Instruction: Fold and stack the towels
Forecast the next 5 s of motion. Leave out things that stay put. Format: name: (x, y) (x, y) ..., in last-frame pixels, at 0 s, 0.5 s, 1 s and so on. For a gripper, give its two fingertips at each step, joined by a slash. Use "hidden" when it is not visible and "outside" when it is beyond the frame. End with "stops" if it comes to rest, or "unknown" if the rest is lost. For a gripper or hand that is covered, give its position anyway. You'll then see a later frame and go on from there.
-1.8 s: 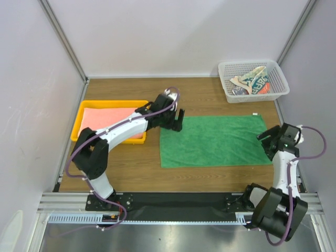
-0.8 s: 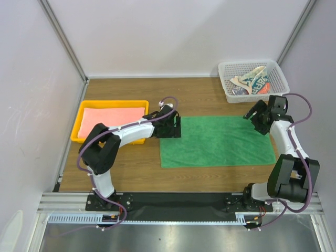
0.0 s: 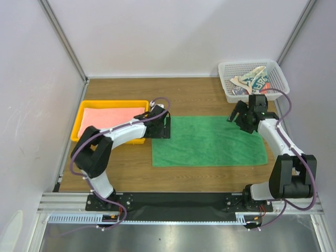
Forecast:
green towel: (209, 141) (209, 141) (209, 141) (209, 141) (209, 141) (209, 138) (208, 136) (208, 135) (208, 135) (208, 134) (204, 134)
robot's left gripper: (153, 136)/(167, 136) (161, 134)/(177, 134) (153, 142)/(168, 141) (149, 144)/(165, 143) (167, 150)/(183, 150) (198, 166)/(214, 166) (202, 164)/(212, 164) (203, 157)/(210, 156) (204, 156)/(210, 155) (207, 155)/(207, 155) (201, 150)/(201, 150)
robot's right gripper: (228, 120)/(240, 128) (211, 105)/(219, 106) (200, 116)/(207, 116) (203, 118)/(209, 118) (203, 118)/(209, 117) (201, 114)/(208, 115) (200, 112)/(206, 112) (200, 112)/(206, 112) (200, 111)/(205, 112) (203, 111)/(203, 111) (200, 108)/(200, 108)

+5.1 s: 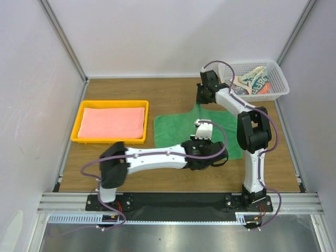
green towel: (202, 134) (191, 131) (187, 127) (166, 131) (171, 138) (196, 149) (205, 153) stops
robot's left gripper: (200, 144)/(200, 144) (192, 142)/(192, 142) (184, 138)/(184, 138) (157, 139)/(157, 139) (177, 147)/(177, 147) (219, 175)/(219, 175) (201, 151)/(218, 162) (159, 135)/(176, 136) (167, 133)/(181, 132) (167, 141)/(177, 140) (157, 152)/(168, 151)
robot's right gripper: (198, 102)/(198, 102) (190, 80)/(190, 80) (189, 79)/(189, 79) (172, 84)/(172, 84) (179, 94)/(179, 94) (226, 126)/(226, 126) (228, 115)/(242, 121) (200, 114)/(213, 117) (188, 116)/(197, 118) (182, 122)/(190, 123) (172, 127)/(181, 127)

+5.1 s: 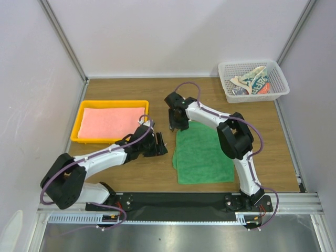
green towel: (205, 153) (205, 153) (205, 153) (205, 152) (205, 151) (204, 149) (203, 148) (202, 147) stops
robot's left gripper: (156, 153)/(167, 151) (151, 156)/(162, 156) (158, 157)/(167, 157) (161, 157)/(171, 157) (170, 152)/(177, 152) (172, 159)/(177, 160) (172, 159)/(172, 159) (171, 160)/(171, 160) (171, 160)/(171, 160) (160, 158)/(171, 159) (169, 155)/(180, 156)
robot's right gripper: (174, 130)/(181, 130) (180, 133)/(181, 132) (181, 131)/(181, 131) (186, 128)/(186, 128) (190, 120)/(190, 120) (190, 118)/(190, 118) (187, 117)/(187, 117) (185, 119)/(185, 119) (183, 117)/(183, 117) (175, 115)/(185, 116) (199, 122)/(210, 124)

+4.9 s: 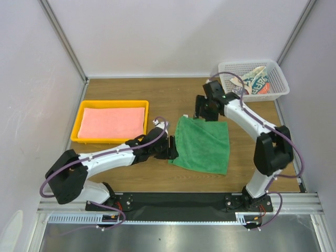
robot's left gripper: (167, 154)/(178, 155) (174, 159)/(182, 159) (181, 160)/(181, 160) (180, 155)/(183, 155) (174, 159)/(181, 160) (174, 163)/(178, 163) (176, 162)/(176, 162) (176, 154)/(176, 154) (174, 154)/(174, 154) (174, 163)/(174, 163) (169, 167)/(169, 167)
robot's right gripper: (194, 118)/(206, 120) (218, 137)/(229, 142) (221, 155)/(231, 161) (218, 164)/(228, 170) (218, 168)/(228, 174) (220, 169)/(228, 174) (223, 172)/(224, 173) (224, 163)/(224, 163) (231, 168)/(231, 168) (228, 166)/(236, 171) (222, 156)/(231, 162)

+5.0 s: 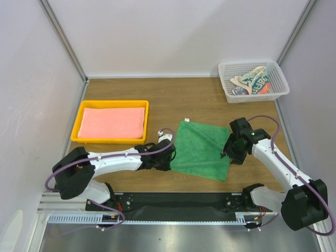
green towel: (201, 151) (201, 151) (201, 151) (199, 152) (196, 155) (193, 157) (193, 157) (193, 157) (193, 157) (193, 157) (195, 155)
robot's left gripper: (169, 167)/(169, 167) (163, 163)/(171, 164) (168, 166)/(172, 166) (168, 166)/(168, 166) (160, 175)/(162, 176) (156, 133)/(171, 133) (166, 129)/(174, 130) (168, 132)/(174, 132) (172, 132)/(172, 132) stops
robot's right gripper: (222, 157)/(231, 162) (221, 169)/(230, 174) (220, 172)/(225, 176) (222, 178)/(222, 178) (219, 182)/(221, 183) (214, 131)/(223, 135) (214, 125)/(220, 127) (216, 130)/(220, 131) (217, 133)/(218, 133) (222, 133)/(222, 133) (225, 128)/(225, 128)

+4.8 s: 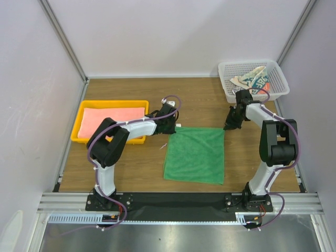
green towel: (195, 155) (195, 154) (195, 154) (195, 155) (196, 147) (188, 142) (187, 142) (187, 142) (189, 143) stops
robot's left gripper: (173, 131)/(173, 131) (168, 129)/(175, 129) (173, 117)/(177, 118) (177, 143)/(177, 143) (173, 153)/(173, 153) (172, 163)/(172, 163) (161, 131)/(164, 131) (160, 146)/(160, 146) (166, 154)/(166, 154) (168, 159)/(168, 159) (164, 153)/(172, 154)
robot's right gripper: (225, 129)/(225, 129) (220, 118)/(228, 121) (216, 130)/(222, 133) (215, 144)/(216, 145) (206, 127)/(207, 127) (182, 118)/(185, 119) (199, 120)/(205, 123) (199, 148)/(201, 149) (203, 151)/(205, 152) (209, 148)/(212, 149) (209, 139)/(219, 143)

